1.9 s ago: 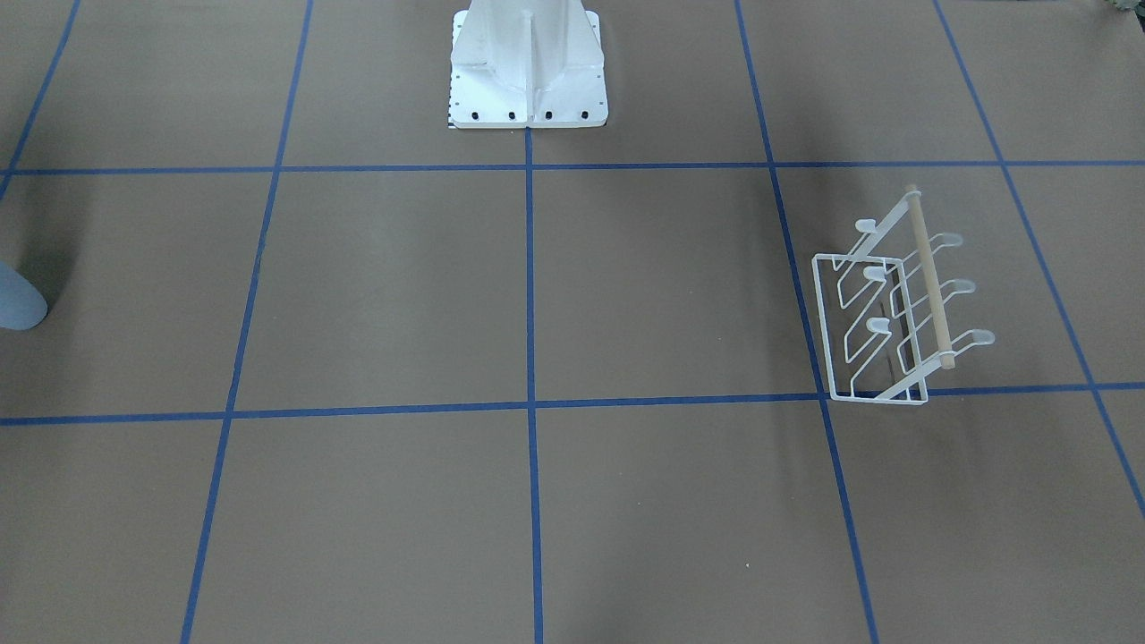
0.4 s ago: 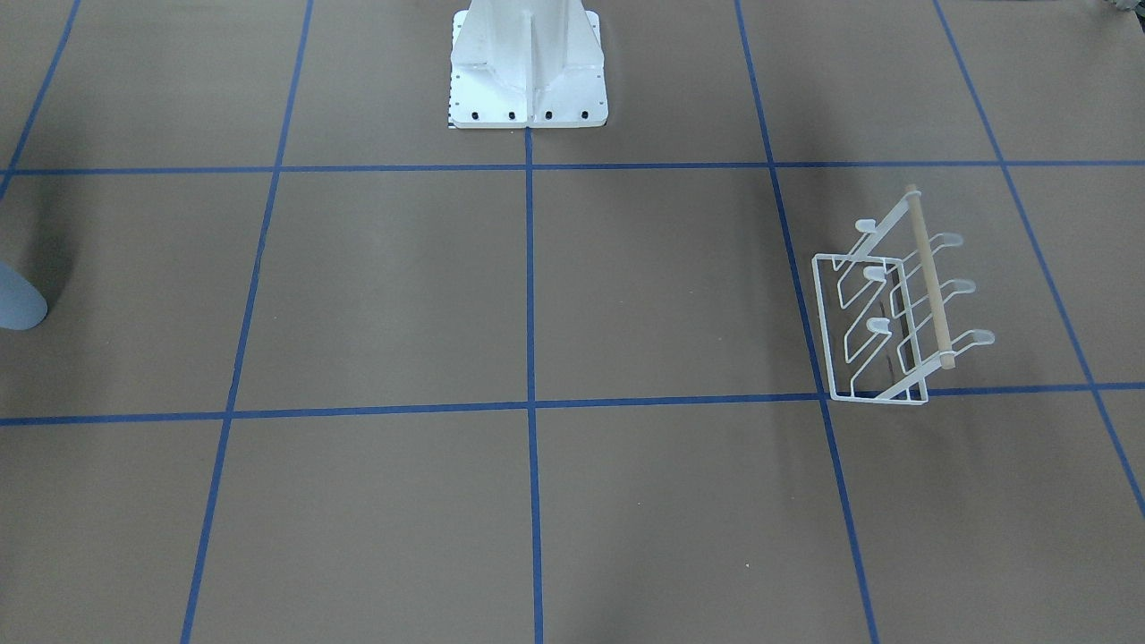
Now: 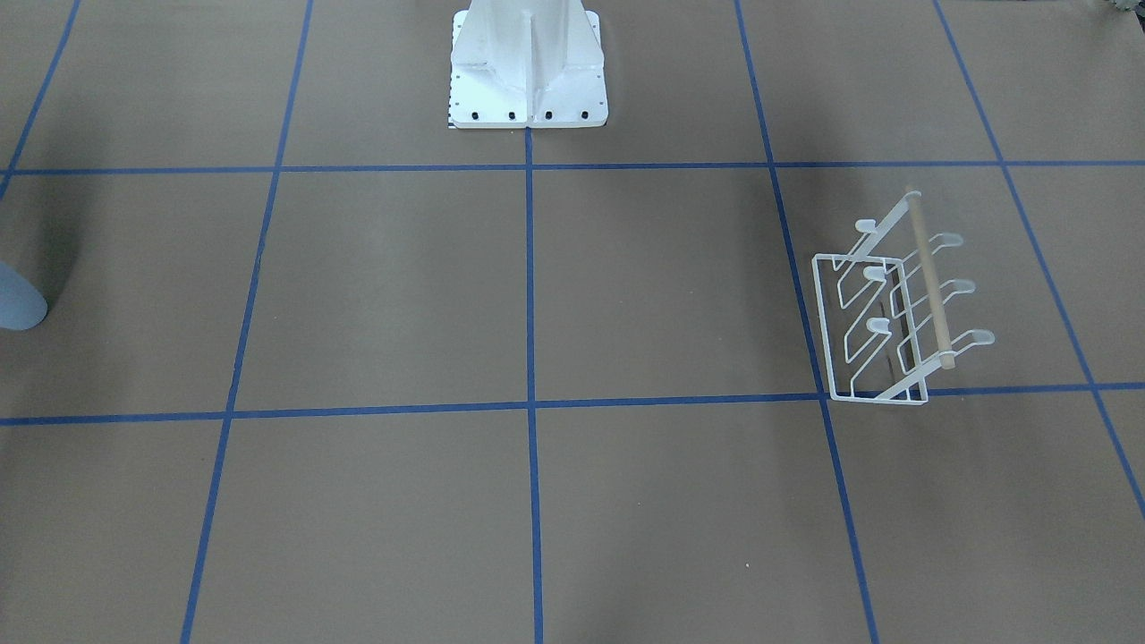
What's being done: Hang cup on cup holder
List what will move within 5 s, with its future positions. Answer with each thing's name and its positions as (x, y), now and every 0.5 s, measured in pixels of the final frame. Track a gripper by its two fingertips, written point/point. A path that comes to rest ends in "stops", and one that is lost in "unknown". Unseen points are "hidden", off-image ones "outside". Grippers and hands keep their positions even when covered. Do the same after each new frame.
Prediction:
light blue cup: (5, 295) (5, 295) (8, 294) (13, 291) (18, 288) (72, 287) (191, 260) (310, 234) (363, 160) (382, 97) (393, 52)
robot's left gripper: outside outside outside outside outside outside outside/(1141, 218) (1121, 239)/(1070, 218) (980, 216)/(950, 185) (806, 166)/(787, 122) (634, 104)/(619, 51)
robot's right gripper: outside outside outside outside outside (17, 293)/(13, 295) (160, 303)/(156, 305) (292, 243)/(290, 245) (340, 161)/(339, 164) (360, 101)/(359, 104) (383, 43)/(383, 47)

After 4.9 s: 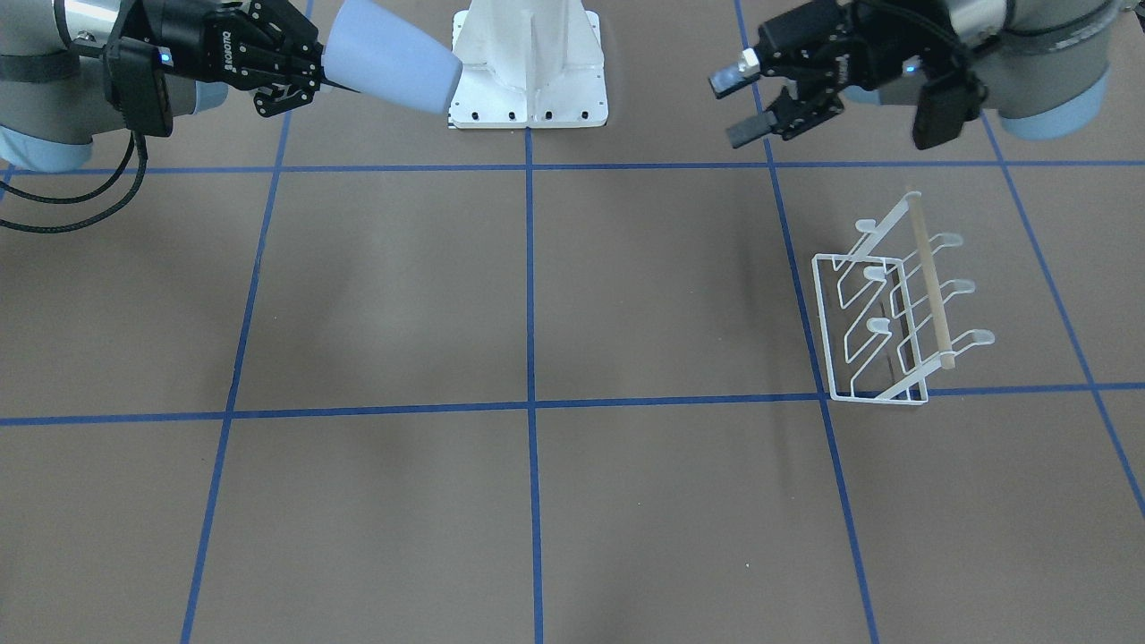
light blue cup: (390, 57) (402, 33) (413, 9) (424, 1) (434, 0) (437, 0) (440, 0) (442, 0) (450, 0) (482, 19) (558, 71)
robot's left gripper: (663, 115)/(646, 63) (568, 75)/(556, 18) (526, 48)/outside (501, 27)/outside (483, 15)/outside (466, 5)/outside (457, 1)/outside outside outside (504, 31)/outside (593, 99)/(558, 51)
robot's right gripper: (378, 56)/(378, 60) (390, 12)/(390, 17) (394, 2)/(394, 7) outside/(399, 4) outside/(403, 2) outside/(407, 3) outside/(404, 2) outside/(403, 26) outside/(370, 47) (281, 26)/(283, 107) (161, 177)/(135, 239)

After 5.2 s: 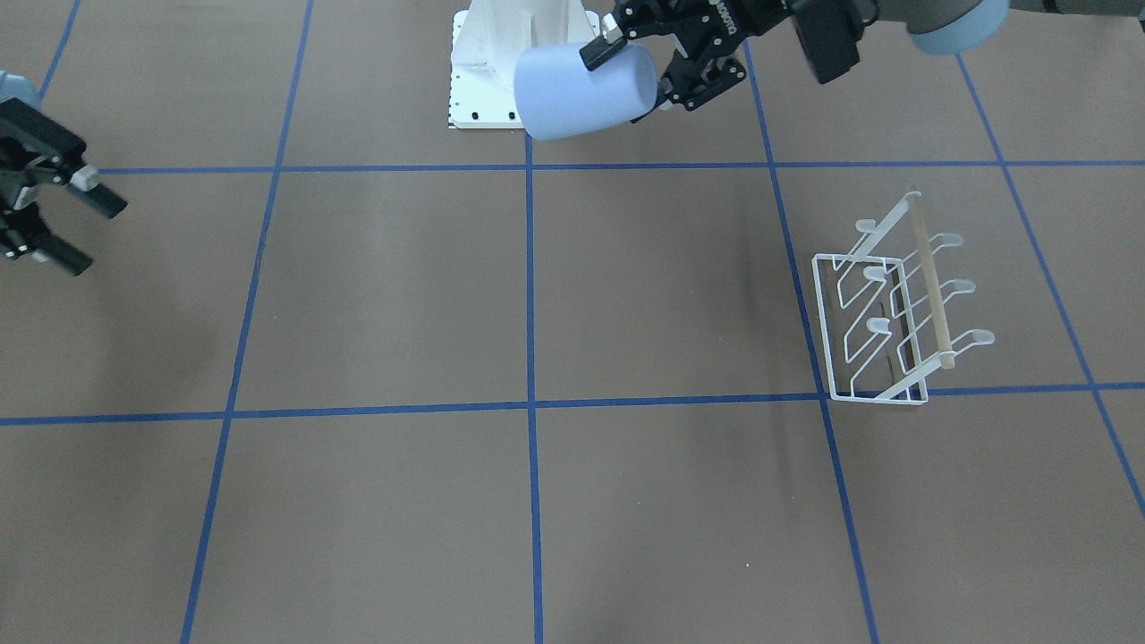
light blue cup: (585, 89) (751, 137) (870, 173) (923, 216) (928, 265) (925, 299) (910, 318) (902, 327) (897, 333) (878, 340) (854, 345)
robot's left gripper: (639, 117)/(599, 70) (797, 155)/(748, 115) (929, 175)/(862, 150) (968, 217)/(899, 204) (978, 281)/(908, 275) (965, 322)/(898, 315) (955, 329)/(889, 323) (936, 330)/(873, 324) (933, 336)/(872, 332) (940, 341)/(865, 336) (965, 332)/(884, 325)
robot's right gripper: (94, 231)/(57, 281) outside outside outside outside outside outside outside stops

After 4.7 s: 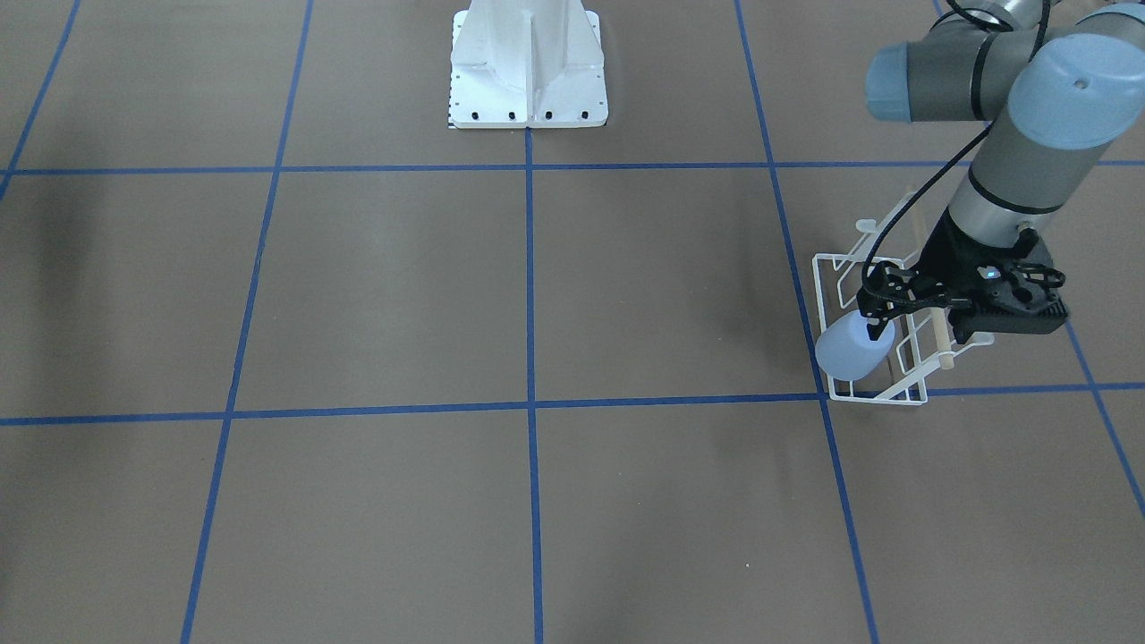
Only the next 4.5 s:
robot's left gripper: (949, 339)/(870, 334) (995, 315)/(912, 307) (1132, 268)/(1045, 258) outside outside outside outside outside stops

